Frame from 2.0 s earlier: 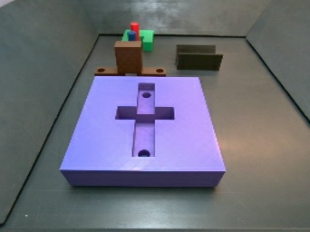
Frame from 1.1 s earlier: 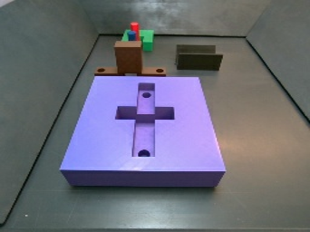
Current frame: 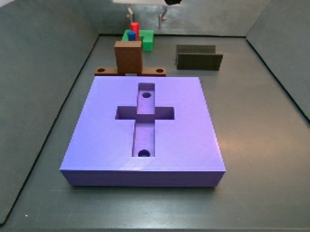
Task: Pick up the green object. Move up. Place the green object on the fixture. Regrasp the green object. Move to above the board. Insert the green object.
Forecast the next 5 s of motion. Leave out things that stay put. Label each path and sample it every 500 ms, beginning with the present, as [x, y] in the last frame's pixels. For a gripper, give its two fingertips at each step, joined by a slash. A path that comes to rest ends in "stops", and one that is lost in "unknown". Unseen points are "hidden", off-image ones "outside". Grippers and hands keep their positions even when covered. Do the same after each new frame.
green U-shaped block: [138, 39] [138, 39] [138, 39] [138, 39] [139, 39] [140, 39] [141, 40] [141, 39] [144, 32] [149, 18] [159, 7]
gripper: [159, 28]/[134, 27] [160, 35]/[135, 35] [162, 40]/[137, 40] [163, 45]/[139, 44] [163, 46]/[138, 45] [155, 46]/[144, 46] [156, 46]/[145, 45] [156, 47]/[145, 46] [158, 38]/[146, 37] [161, 27]/[149, 27] [179, 8]/[166, 7]

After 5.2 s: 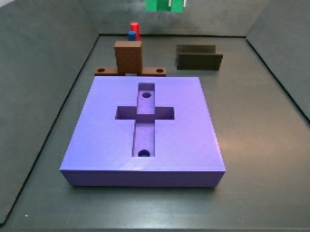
green U-shaped block: [165, 3] [173, 8] [182, 7] [186, 10] [194, 17] [202, 28] [203, 38] [201, 46] [201, 48] stops
gripper: [184, 6]/[171, 6] [194, 5]/[180, 6] outside [209, 1]/[193, 1] [219, 7]/[203, 8] [226, 20]/[210, 21] [225, 36]/[210, 36] [224, 43]/[210, 44] [236, 39]/[203, 42] [247, 22]/[212, 26] [249, 23]/[214, 26]

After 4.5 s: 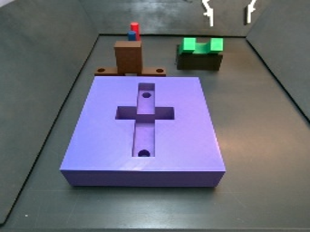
gripper: [247, 22]/[212, 26] [249, 23]/[214, 26] [250, 23]/[215, 23] [250, 18]/[216, 16] [246, 9]/[213, 4] [245, 12]/[212, 7] [246, 25]/[214, 26] [242, 31]/[212, 32] [235, 36]/[205, 38] [231, 43]/[202, 45] [230, 46]/[201, 48]

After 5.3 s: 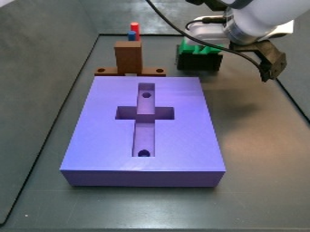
green U-shaped block: [201, 48] [201, 49] [201, 48] [201, 48] [204, 42] hidden hidden hidden hidden hidden [139, 1]
gripper: [230, 47]/[200, 48] [221, 46]/[208, 46] [220, 45]/[207, 45] [221, 45]/[208, 45] [229, 22]/[214, 22] outside outside outside outside outside outside

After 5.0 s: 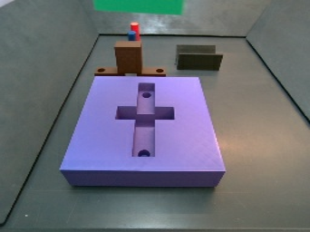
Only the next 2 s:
green U-shaped block: [139, 1] [176, 14] [167, 52] [153, 67] [147, 82]
gripper: outside outside [199, 43]/[173, 46] [187, 59]/[162, 60] [181, 73]/[157, 74]

